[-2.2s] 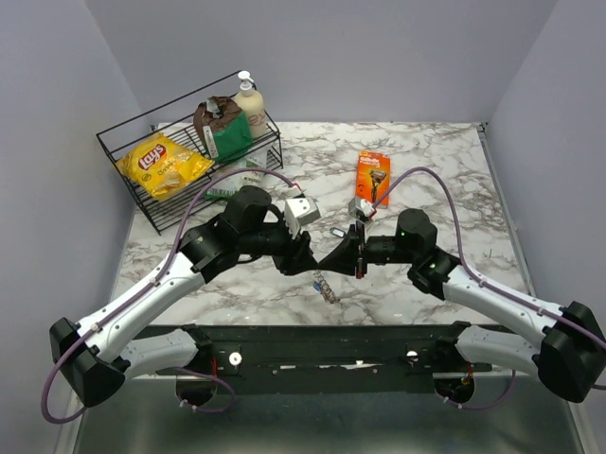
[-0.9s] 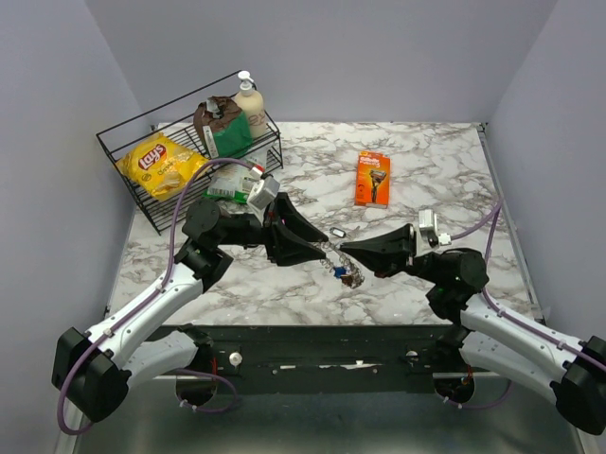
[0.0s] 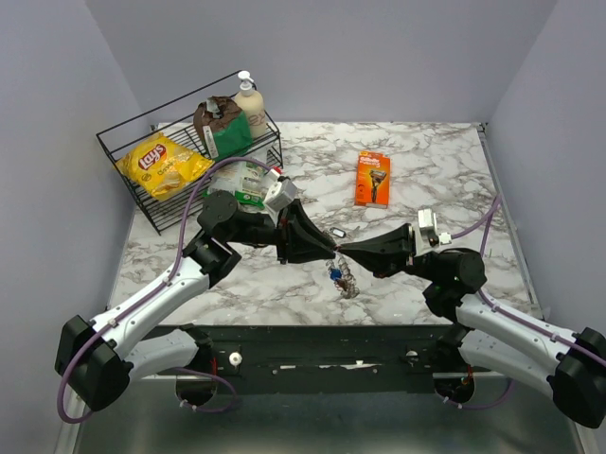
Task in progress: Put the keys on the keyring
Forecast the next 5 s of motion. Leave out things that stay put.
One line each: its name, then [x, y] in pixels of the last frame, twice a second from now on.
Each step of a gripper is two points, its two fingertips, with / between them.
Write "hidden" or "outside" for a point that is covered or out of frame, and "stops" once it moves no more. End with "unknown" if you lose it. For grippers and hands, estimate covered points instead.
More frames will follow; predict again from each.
metal keyring disc with colored key tags: [341, 268] [344, 269] [340, 257] [322, 255] [314, 261] [318, 267] [320, 271] stops
robot's left gripper: [337, 247]/[336, 253] [338, 248]/[338, 248] [334, 238]/[334, 238] [314, 235]/[314, 235] [312, 248]/[312, 248] [313, 252]/[313, 252] [317, 255]/[317, 255] [318, 257]/[318, 257] stops
robot's right gripper: [340, 245]/[340, 245] [340, 246]/[340, 246] [337, 260]/[338, 229] [336, 262]/[343, 224] [325, 266]/[329, 231] [322, 263]/[323, 242] [318, 255]/[319, 248] [319, 255]/[319, 252] stops

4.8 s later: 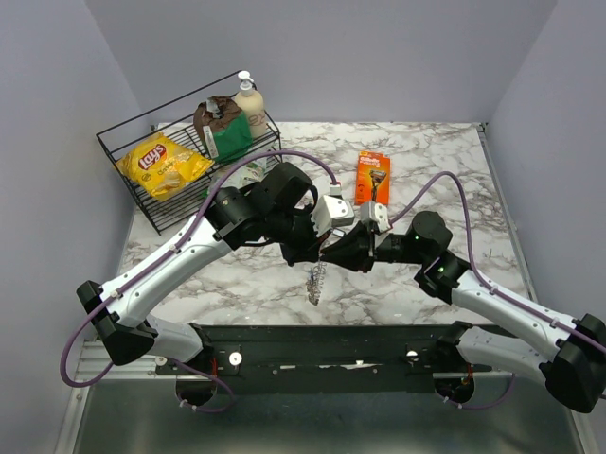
metal keyring disc with colored key tags: [317, 273] [322, 270] [324, 262] [335, 263] [338, 255] [338, 261] [343, 263] [347, 243] [345, 251] [346, 252] [348, 259]
robot's left gripper: [319, 261]/[319, 261] [319, 260]/[319, 260] [313, 231]/[323, 254] [319, 215]/[324, 235] [334, 217]/[334, 233] [337, 226]/[337, 235] [347, 239]/[347, 247] [348, 244]/[348, 244] [348, 241]/[348, 245] [350, 241]/[350, 241] [347, 233]/[347, 233]
robot's right gripper: [321, 255]/[321, 250] [321, 254]/[321, 254] [327, 243]/[327, 243] [345, 239]/[345, 239] [342, 239]/[342, 239] [346, 235]/[346, 235] [348, 235]/[348, 235] [349, 235]/[349, 235] [350, 234]/[350, 234] [350, 234]/[350, 234] [350, 239]/[353, 225]

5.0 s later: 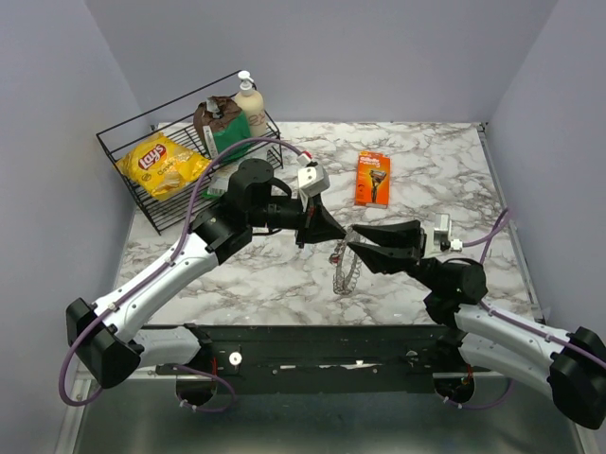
metal keyring disc with colored key tags: [348, 260] [333, 254] [327, 257] [328, 262] [333, 264] [335, 264] [331, 261] [347, 261] stops
robot's left gripper: [346, 233]/[346, 233] [326, 227]/[326, 227] [318, 241]/[318, 241] [325, 252]/[325, 252] [327, 255]/[327, 255] [326, 254]/[326, 254] [318, 226]/[324, 246] [329, 226]/[330, 242] [344, 228]/[343, 237] [348, 232]/[347, 244] [344, 235]/[343, 248]
robot's right gripper: [350, 241]/[354, 225] [360, 248]/[377, 207] [333, 258]/[342, 220] [328, 259]/[331, 231] [327, 247]/[328, 240] [326, 245]/[326, 245] [338, 243]/[338, 243] [351, 241]/[351, 241] stops

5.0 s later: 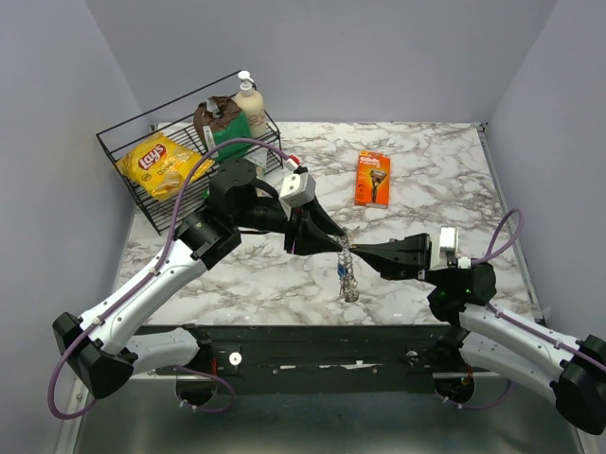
metal keyring disc with colored key tags: [347, 265] [347, 265] [347, 263] [345, 263] [334, 276] [311, 287] stops
robot's left gripper: [344, 234]/[343, 247] [346, 240]/[345, 251] [350, 242]/[349, 245] [351, 240]/[351, 240] [347, 231]/[347, 231] [336, 226]/[336, 226] [302, 225]/[306, 228] [233, 225]/[250, 219] [235, 230]/[250, 222] stops
robot's right gripper: [352, 245]/[352, 245] [352, 244]/[352, 244] [353, 242]/[353, 242] [353, 239]/[353, 239] [358, 253]/[365, 224] [344, 247]/[359, 209] [323, 250]/[337, 218] [291, 267]/[300, 243] [283, 290]/[290, 274] [287, 295]/[293, 285] [288, 299]/[293, 292]

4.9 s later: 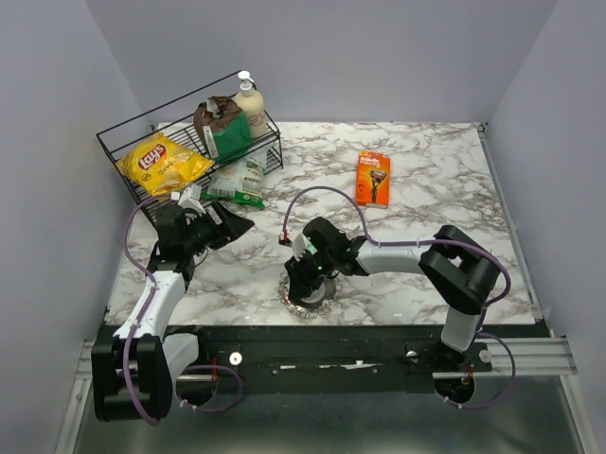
metal keyring disc with colored key tags: [310, 287] [309, 287] [309, 288] [308, 288] [304, 286] [292, 277] [300, 270] [307, 266] [312, 266] [318, 265] [324, 265]
robot's left gripper: [238, 228]/[252, 221] [239, 227]/[253, 220] [240, 228]/[254, 221] [240, 228]/[254, 221] [243, 227]/[256, 221] [265, 219]/[276, 221] [284, 227]/[289, 238] [298, 239]/[299, 251] [306, 242]/[307, 253] [310, 247]/[310, 247] [310, 245]/[310, 245]
robot's right gripper: [289, 299]/[294, 291] [287, 298]/[291, 292] [285, 299]/[289, 294] [286, 297]/[286, 297] [287, 291]/[287, 291] [287, 270]/[287, 270] [299, 254]/[299, 254] [309, 243]/[309, 243] stops

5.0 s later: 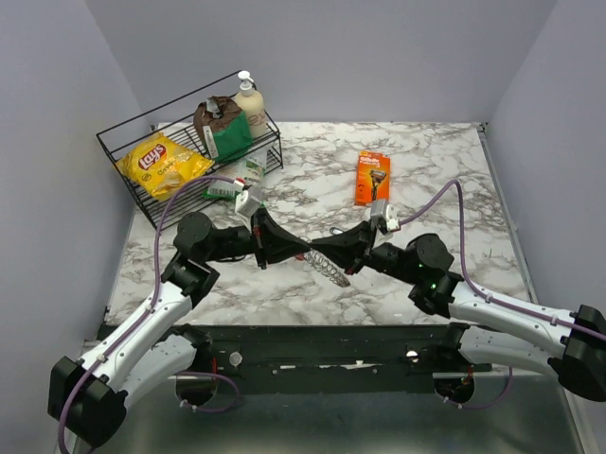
metal keyring disc with colored key tags: [325, 265] [309, 252] [303, 252] [308, 264] [306, 265] [308, 262] [303, 269] [303, 265] [300, 269] [302, 268] [306, 266]
robot's left gripper: [310, 244]/[310, 244] [303, 225]/[303, 225] [290, 232]/[290, 232] [301, 246]/[301, 246] [301, 246]/[301, 246] [303, 245]/[303, 245] [304, 249]/[304, 249] [304, 249]/[304, 249] [304, 250]/[304, 250] [304, 250]/[304, 250] [303, 244]/[304, 247]
robot's right gripper: [311, 242]/[311, 242] [312, 253]/[327, 221] [312, 257]/[321, 222] [307, 264]/[306, 244] [304, 259]/[304, 244] [305, 256]/[306, 240] [304, 251]/[305, 234] [303, 247]/[303, 244] stops

